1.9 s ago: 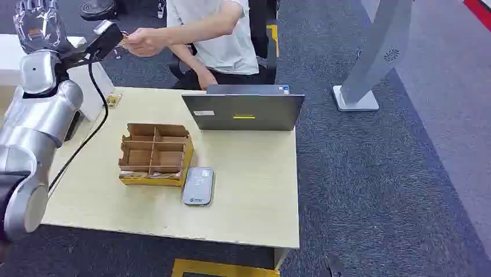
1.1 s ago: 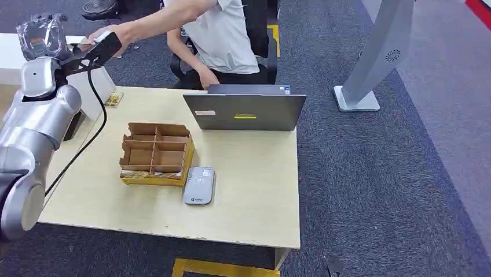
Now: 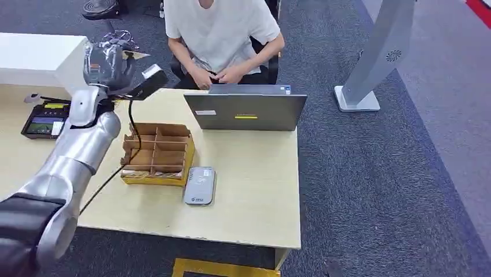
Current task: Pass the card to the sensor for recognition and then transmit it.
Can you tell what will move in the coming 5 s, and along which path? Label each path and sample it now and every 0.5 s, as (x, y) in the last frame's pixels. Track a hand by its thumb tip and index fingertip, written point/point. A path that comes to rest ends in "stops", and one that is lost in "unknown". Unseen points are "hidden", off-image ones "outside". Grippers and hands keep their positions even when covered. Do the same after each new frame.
yellow printed card: (136, 54) (183, 91) (202, 128) (206, 152) (209, 162) (211, 166) (212, 170) (200, 146) (186, 115) (172, 84) (153, 49)
five-fingered robot hand: (131, 57)/(128, 47) (183, 94)/(184, 86) (199, 130)/(200, 123) (204, 153)/(205, 146) (207, 164)/(209, 156) (208, 168)/(210, 160) (209, 172)/(212, 164) (197, 148)/(198, 140) (182, 118)/(182, 109) (167, 87)/(165, 79) (150, 51)/(147, 42)
human hand on the left: (217, 77)/(212, 89) (223, 71)/(225, 82) (219, 74)/(220, 84) (216, 75)/(216, 85) (216, 75)/(216, 86) (218, 77)/(217, 86) (221, 78)/(217, 87) (217, 77)/(214, 87) (210, 75)/(209, 86) (204, 73)/(205, 85) (213, 83)/(207, 91)
human hand on the right: (216, 77)/(219, 81) (221, 73)/(220, 79) (216, 75)/(216, 79) (212, 75)/(214, 80) (212, 74)/(214, 80) (215, 77)/(218, 81) (218, 80)/(222, 83) (211, 80)/(217, 91) (201, 80)/(210, 100) (191, 80)/(203, 109) (158, 44)/(156, 54)

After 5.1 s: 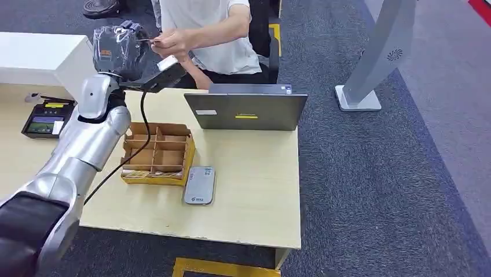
yellow printed card: (149, 41) (176, 100) hidden (194, 104) stops
five-fingered robot hand: (146, 44)/(143, 34) (154, 61)/(140, 9) (165, 96)/(156, 45) (177, 160)/(180, 116) (177, 171)/(182, 129) (176, 182)/(184, 141) (173, 186)/(178, 147) (171, 188)/(174, 150) (171, 188)/(174, 151) (172, 187)/(176, 148) (173, 185)/(177, 146)
human hand on the left: (213, 83)/(207, 91) (211, 82)/(206, 90) (203, 73)/(201, 86) (216, 82)/(211, 90) (221, 76)/(218, 85) (225, 71)/(226, 80) (226, 69)/(228, 79) stops
human hand on the right: (153, 41)/(152, 47) (183, 84)/(180, 93) (196, 83)/(193, 90) (220, 81)/(226, 86) (223, 78)/(226, 84) (226, 74)/(227, 82) stops

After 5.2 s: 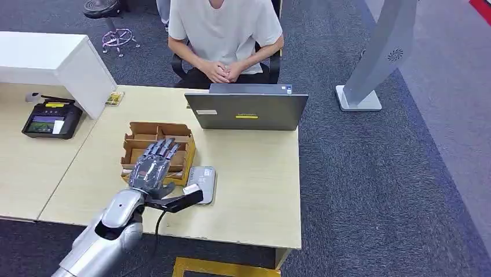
five-fingered robot hand: (173, 184)/(178, 145) (170, 184)/(174, 145) (167, 184)/(169, 145) (163, 184)/(165, 145) (163, 182)/(165, 153) (163, 181)/(165, 162) (161, 175)/(163, 162) (157, 160)/(159, 150) (152, 146)/(154, 137) (152, 151)/(156, 123) (155, 176)/(152, 136)
human hand on the left: (227, 68)/(229, 78) (227, 68)/(229, 78) (227, 69)/(229, 79) (227, 69)/(229, 79) (227, 69)/(229, 79) (226, 68)/(229, 78) (225, 71)/(226, 80) (221, 77)/(218, 85) (217, 83)/(210, 90) stops
human hand on the right: (226, 70)/(228, 80) (226, 70)/(228, 80) (226, 70)/(228, 80) (226, 70)/(228, 80) (225, 70)/(228, 80) (225, 70)/(227, 80) (216, 72)/(216, 82) (193, 77)/(187, 89) (170, 82)/(159, 95) (160, 111)/(153, 123) (161, 109)/(153, 120)

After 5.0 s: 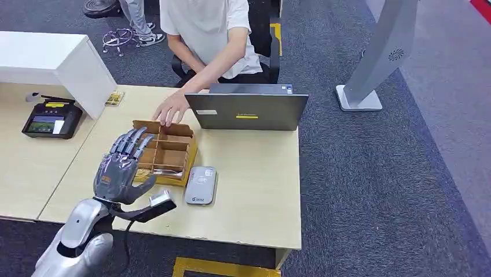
five-fingered robot hand: (155, 176)/(152, 136) (148, 182)/(147, 141) (151, 178)/(152, 137) (157, 175)/(159, 135) (162, 175)/(165, 134) (167, 176)/(170, 136) (167, 176)/(171, 138) (165, 174)/(169, 144) (163, 171)/(166, 151) (161, 168)/(163, 158) (161, 162)/(163, 153)

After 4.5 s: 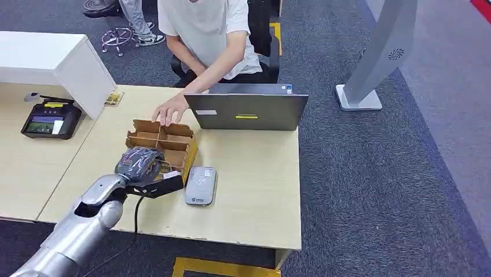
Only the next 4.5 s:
yellow printed card: (162, 169) (162, 165) (160, 158) (155, 149) (142, 122) (123, 83) (105, 44) (105, 46) (108, 49) (134, 79)
five-fingered robot hand: (161, 168)/(163, 158) (161, 162)/(163, 153) (156, 154)/(159, 146) (149, 145)/(151, 138) (134, 118)/(135, 111) (115, 80)/(115, 71) (96, 41)/(94, 31) (99, 47)/(98, 36) (102, 50)/(101, 40) (101, 66)/(87, 27)
human hand on the right: (160, 109)/(152, 121) (160, 109)/(152, 121) (160, 105)/(151, 119) (160, 100)/(150, 117) (149, 82)/(138, 102) (131, 57)/(119, 79) (114, 31)/(101, 57) (115, 49)/(103, 54) (120, 52)/(106, 57) (137, 73)/(132, 83)

